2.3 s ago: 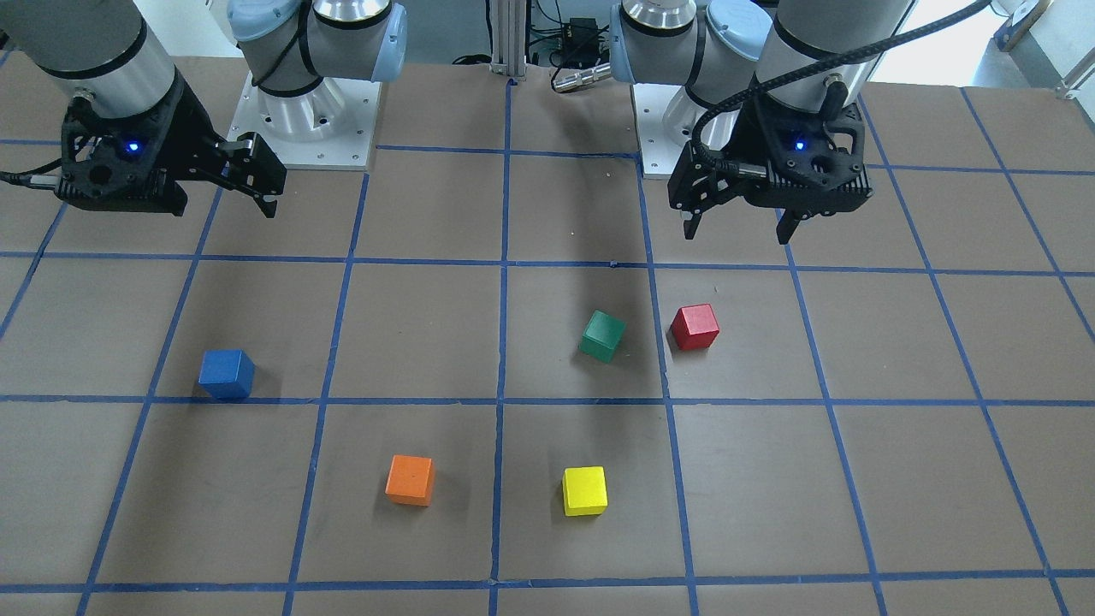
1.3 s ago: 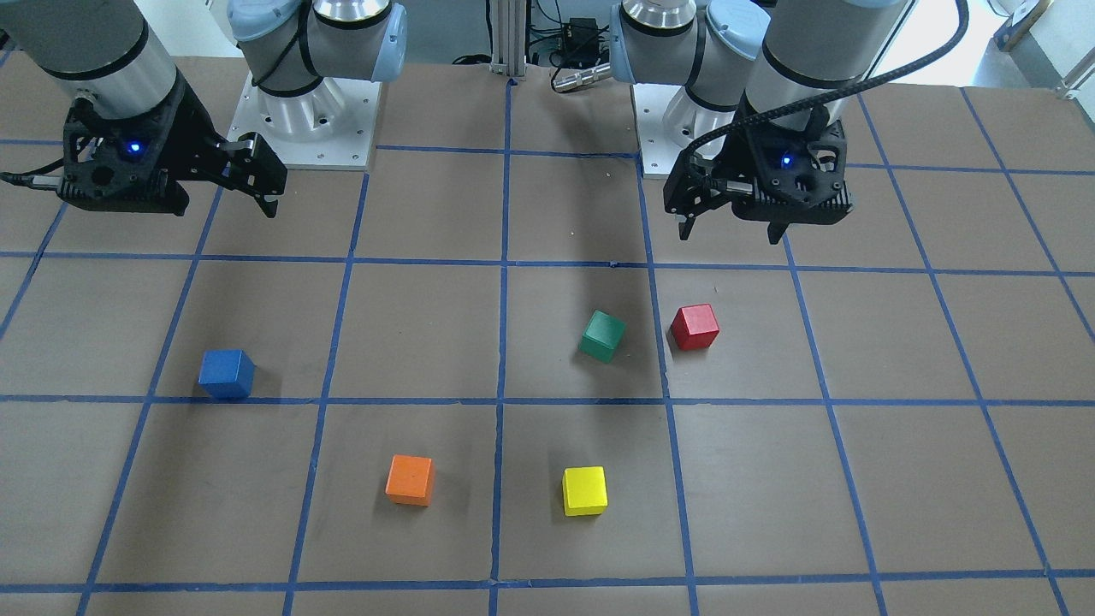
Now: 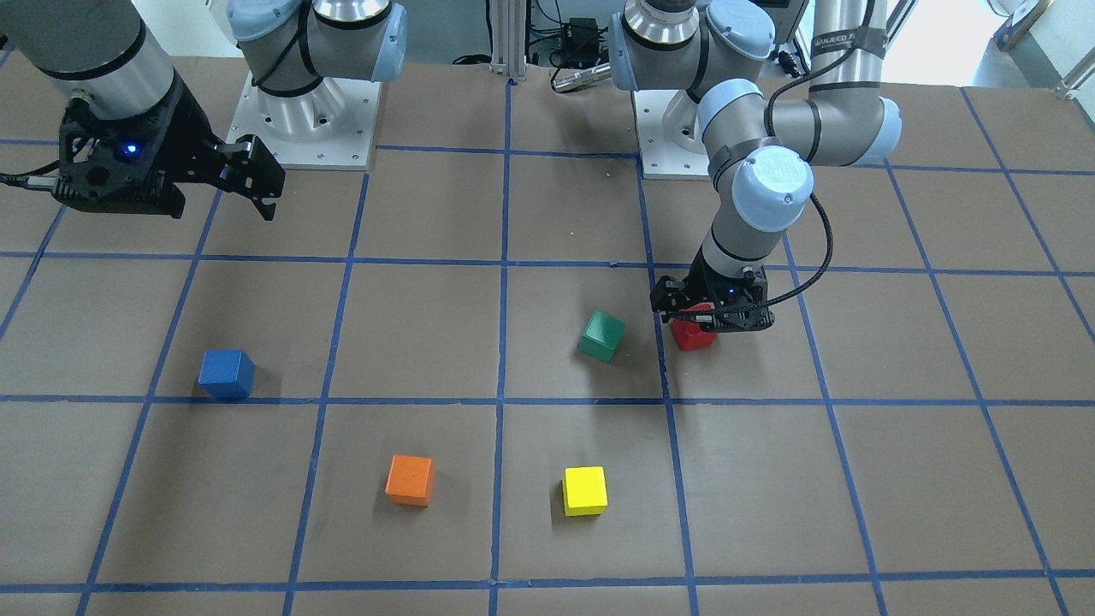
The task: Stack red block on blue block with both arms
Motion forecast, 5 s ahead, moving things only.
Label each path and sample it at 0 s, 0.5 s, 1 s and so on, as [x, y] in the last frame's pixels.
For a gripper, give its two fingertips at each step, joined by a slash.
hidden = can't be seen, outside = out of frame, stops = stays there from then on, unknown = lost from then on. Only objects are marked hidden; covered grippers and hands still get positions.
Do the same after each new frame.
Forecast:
red block: [695, 327] [695, 333] [695, 337] hidden hidden hidden hidden [493, 388] stops
robot's left gripper: [725, 312]/[669, 316] [714, 328]/[672, 330] [714, 345]/[679, 346] [658, 380]/[619, 376] [558, 387]/[521, 382] [516, 393]/[481, 387] [546, 396]/[482, 386] [662, 348]/[586, 336] [781, 250]/[697, 239] [783, 230]/[699, 228] [760, 229]/[676, 227]
robot's right gripper: [270, 215]/[186, 213] [270, 214]/[186, 212] [270, 214]/[186, 212] [269, 215]/[186, 213] [269, 216]/[185, 214] [269, 218]/[186, 216] [272, 220]/[190, 218] [280, 237]/[200, 236] [326, 276]/[248, 274] [414, 312]/[338, 312] [479, 346]/[410, 341]

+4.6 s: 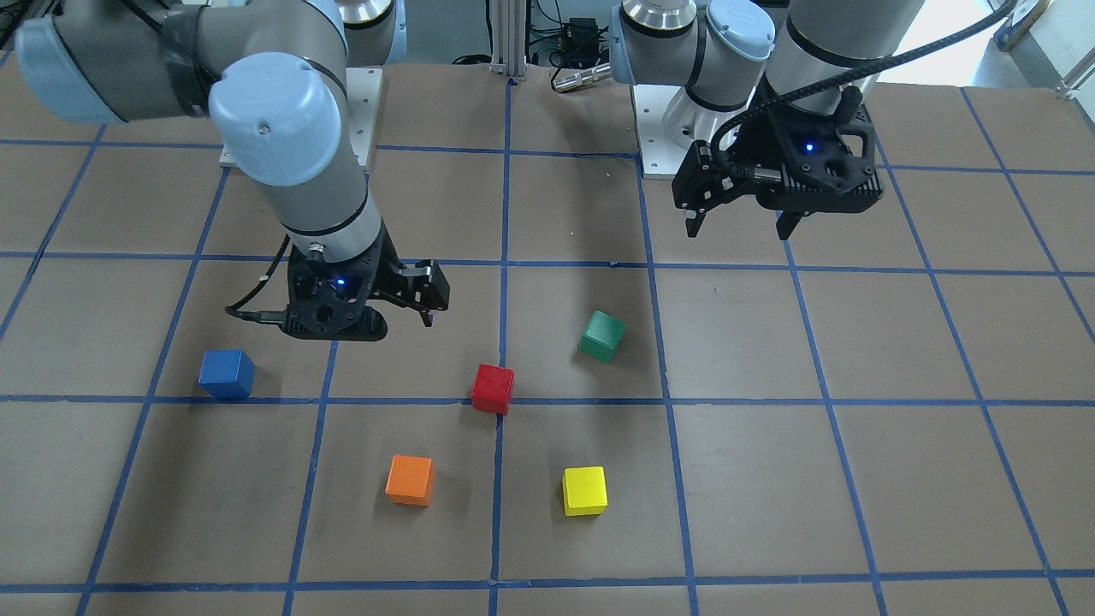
red block: [493, 388] [493, 388] [493, 388] [493, 391] [493, 394] [445, 370] [397, 346] [346, 325] [279, 323] [235, 329] [223, 343]
robot's left gripper: [778, 230]/[695, 228] [759, 228]/[675, 226] stops
robot's right gripper: [425, 318]/[350, 316] [485, 349]/[416, 343] [512, 365]/[448, 362] [520, 380]/[458, 374] [519, 386]/[463, 379] [514, 385]/[479, 381] [473, 358]/[435, 353] [371, 318]/[331, 315] [296, 310]/[255, 308] [259, 325]/[218, 327] [243, 338]/[201, 342]

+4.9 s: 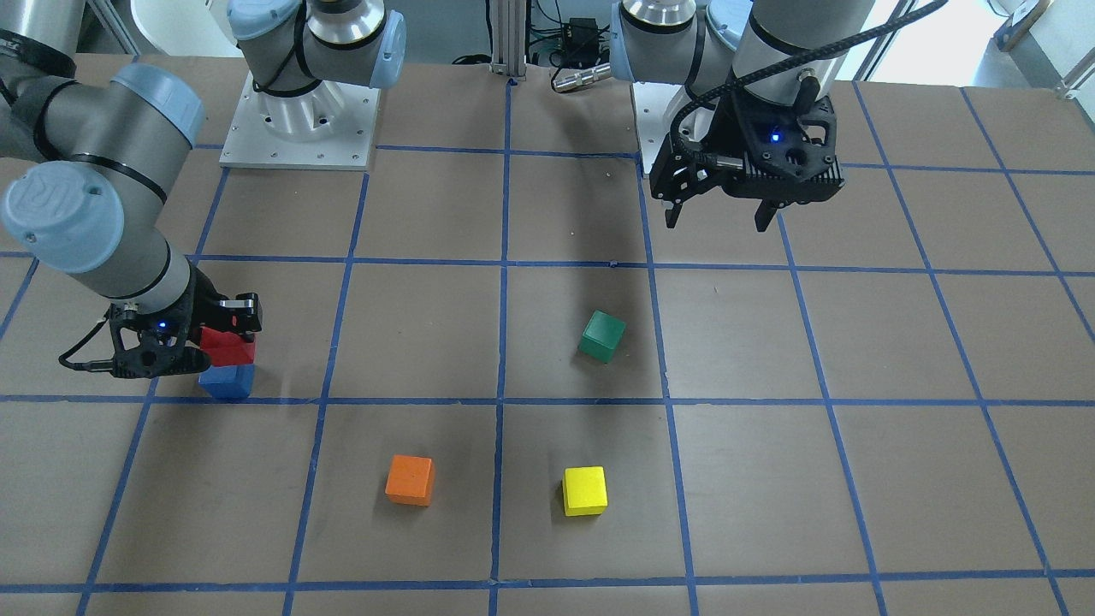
robot's right gripper: [250, 336]/[209, 340] [235, 339]/[193, 344] [236, 340]/[195, 345] [233, 342]/[193, 346] [232, 345]/[192, 349] [232, 351]/[192, 354] [232, 352]/[192, 355] [238, 350]/[183, 355] [229, 345]/[157, 350] [211, 300]/[132, 302] [257, 255]/[173, 252]

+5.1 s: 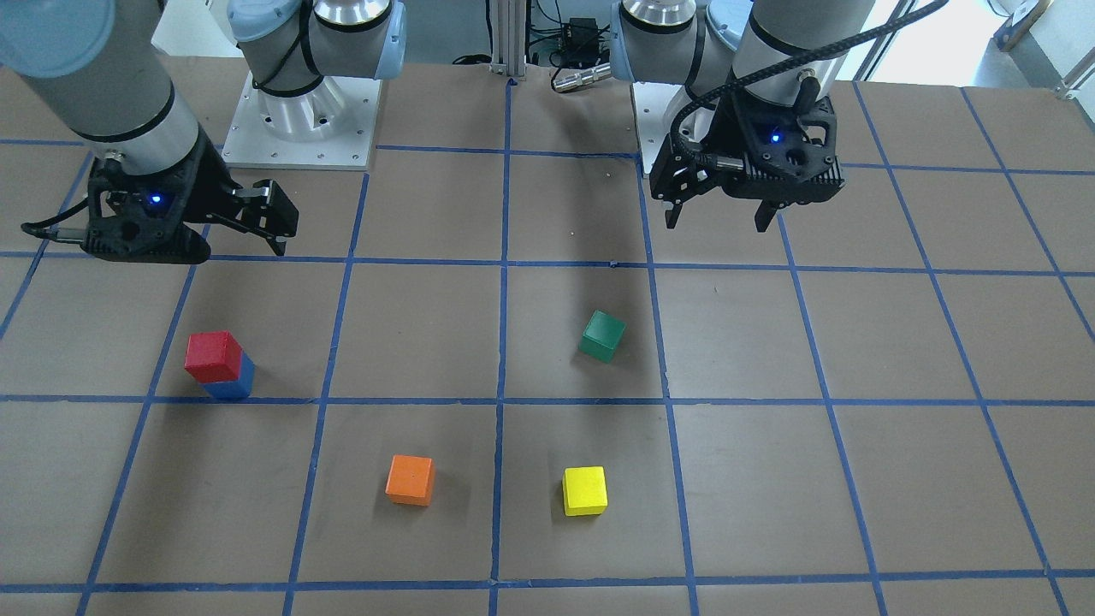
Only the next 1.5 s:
robot's right gripper: [280, 250]/[196, 247] [302, 242]/[220, 236] [299, 236]/[217, 227] [298, 236]/[216, 227]

